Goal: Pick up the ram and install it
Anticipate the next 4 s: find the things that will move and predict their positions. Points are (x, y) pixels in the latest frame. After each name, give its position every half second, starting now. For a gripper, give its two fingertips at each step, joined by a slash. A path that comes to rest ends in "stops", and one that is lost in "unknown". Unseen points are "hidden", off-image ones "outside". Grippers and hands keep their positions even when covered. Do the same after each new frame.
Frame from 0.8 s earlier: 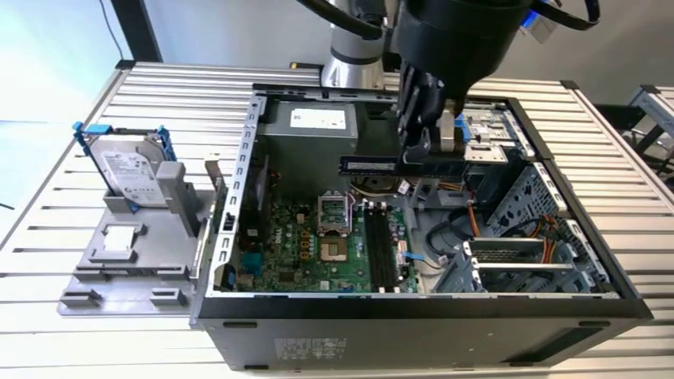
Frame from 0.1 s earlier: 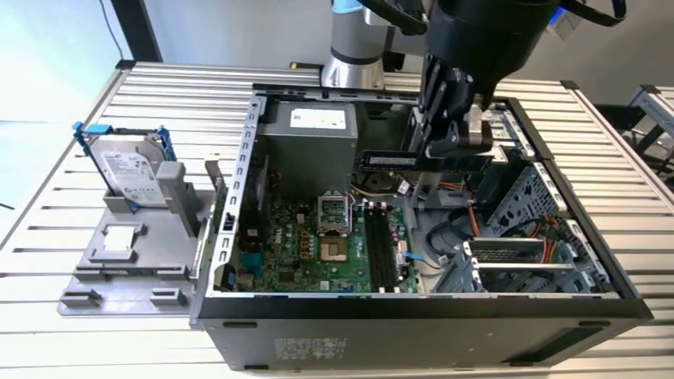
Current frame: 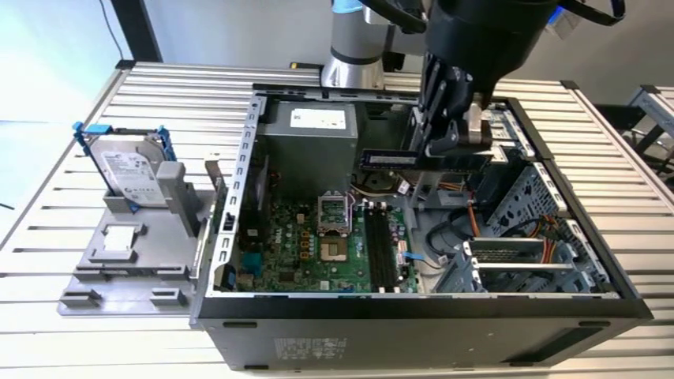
black RAM stick: (427, 161) (424, 153) (422, 144) (421, 135) (423, 135) (424, 135) (423, 137) stops
gripper: (424, 163)/(424, 163) (421, 155)/(421, 155) (418, 145)/(418, 145) (418, 138)/(418, 138) (421, 138)/(421, 138) (421, 138)/(421, 138) (421, 139)/(421, 139) stops

